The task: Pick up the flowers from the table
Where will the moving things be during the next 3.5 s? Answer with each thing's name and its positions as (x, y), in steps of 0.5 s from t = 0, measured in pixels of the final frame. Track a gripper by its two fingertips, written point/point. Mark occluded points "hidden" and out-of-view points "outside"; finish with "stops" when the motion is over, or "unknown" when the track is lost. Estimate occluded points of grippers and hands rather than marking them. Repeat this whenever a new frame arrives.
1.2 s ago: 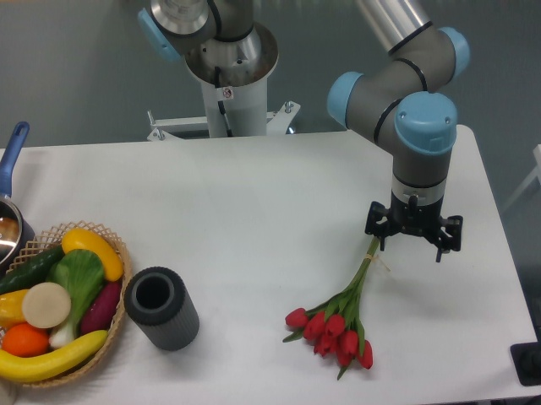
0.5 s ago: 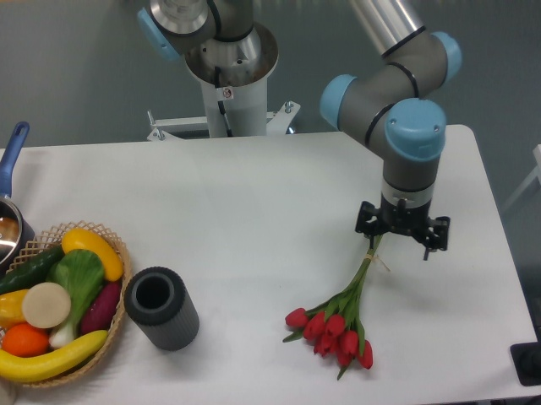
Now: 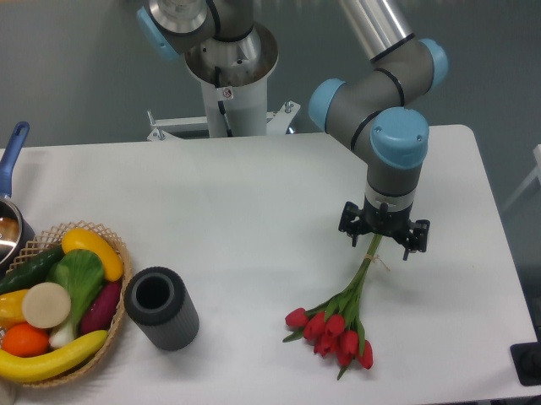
bunch of red tulips: (341, 317) (341, 317) (341, 317) (343, 319) (351, 323) (371, 317) (413, 301) (445, 294)
gripper: (405, 255)/(358, 243) (397, 261)/(352, 250) (388, 278)/(344, 264) (372, 294)/(333, 281) (364, 300)/(364, 300) (372, 292)/(372, 292) (418, 261)/(418, 261) (454, 254)/(454, 254)

